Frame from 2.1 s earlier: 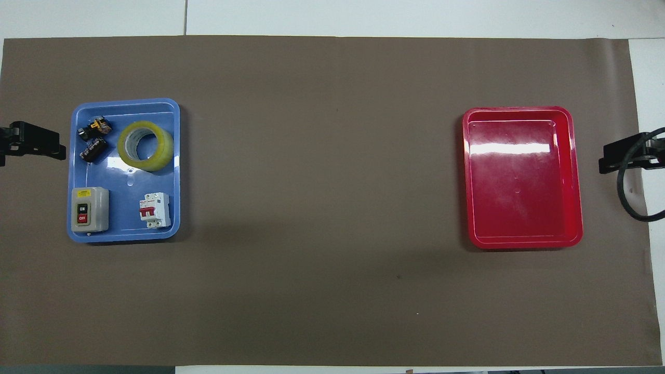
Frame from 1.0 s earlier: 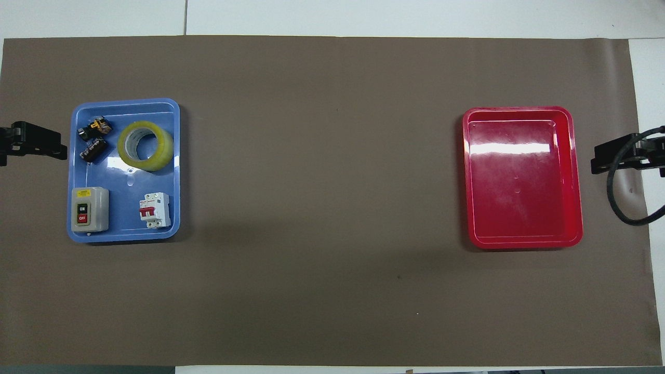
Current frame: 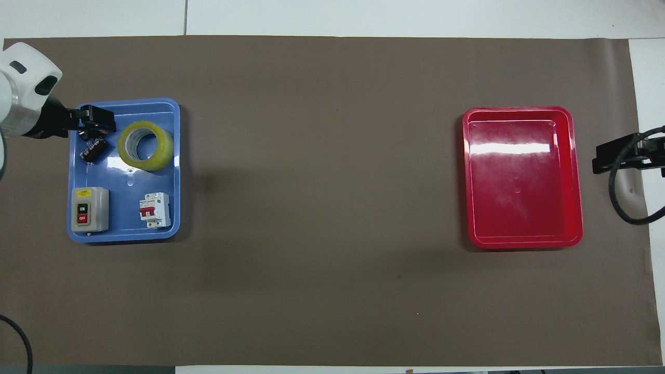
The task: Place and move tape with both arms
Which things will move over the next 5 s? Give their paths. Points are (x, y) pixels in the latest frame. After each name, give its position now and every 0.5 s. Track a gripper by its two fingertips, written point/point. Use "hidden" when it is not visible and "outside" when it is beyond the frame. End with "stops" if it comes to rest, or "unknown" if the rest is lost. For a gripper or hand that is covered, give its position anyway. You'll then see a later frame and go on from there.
yellow tape roll: (146, 145) (146, 145) (146, 145) (144, 143) (146, 131) (218, 135) (299, 162) (327, 175) (337, 179) stops
robot's left gripper: (114, 124)/(69, 130) (134, 131)/(95, 136) (139, 139)/(104, 144) (130, 143)/(121, 144) (120, 133)/(111, 134) (201, 133)/(192, 135) (287, 165)/(278, 168) (320, 179)/(312, 181) (323, 179)/(311, 182) (285, 147)/(247, 159) (187, 132)/(144, 142)
robot's right gripper: (664, 169)/(599, 166) (664, 169)/(599, 166) (664, 169)/(599, 166) (664, 169)/(600, 166) (664, 169)/(600, 166) (664, 169)/(600, 166) (664, 169)/(600, 166) (664, 169)/(600, 166) (664, 169)/(599, 166) (645, 156)/(582, 155) (515, 136)/(462, 139)

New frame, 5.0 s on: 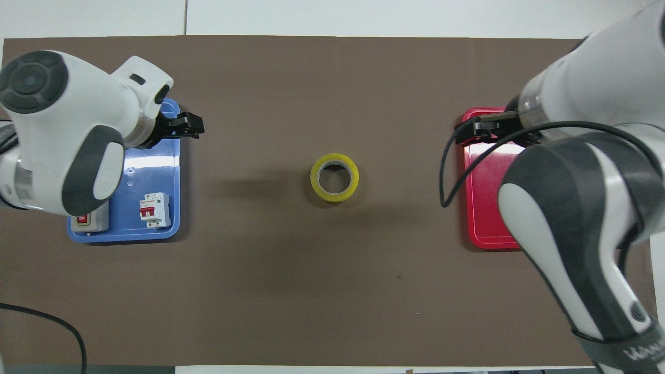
yellow tape roll: (335, 178) (335, 178) (335, 178) (335, 178) (335, 178) (348, 168) (369, 153) (465, 135) (522, 151) (518, 166) (513, 176)
robot's left gripper: (190, 131)/(147, 142) (116, 140)/(67, 150) (76, 146)/(23, 156) (62, 155)/(8, 163) (59, 157)/(5, 164) (65, 157)/(10, 163) stops
robot's right gripper: (519, 137)/(466, 140) (427, 140)/(383, 140) (380, 153)/(342, 155) (376, 168)/(341, 177) (376, 168)/(342, 178) (365, 174)/(353, 177) (381, 160)/(373, 162) (490, 131)/(480, 132) (553, 144)/(543, 146) (540, 161)/(532, 163) (541, 167)/(524, 171)

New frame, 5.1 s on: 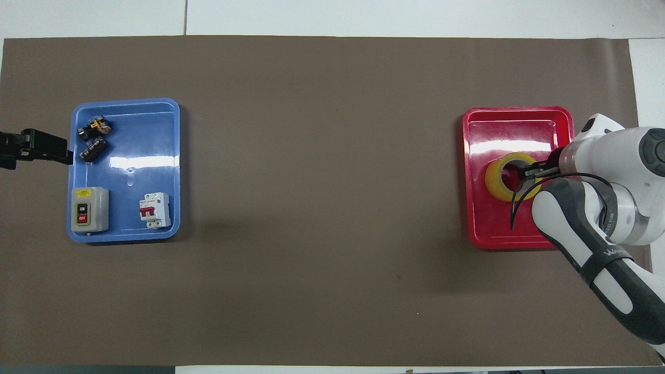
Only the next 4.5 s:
robot's right gripper: (543, 166)/(523, 171) (545, 144)/(504, 150) (540, 131)/(490, 132) (639, 135)/(575, 128) outside/(611, 155) (661, 170)/(596, 168) outside/(601, 167) (664, 170)/(600, 167) (660, 166)/(596, 162) (654, 171)/(590, 167)

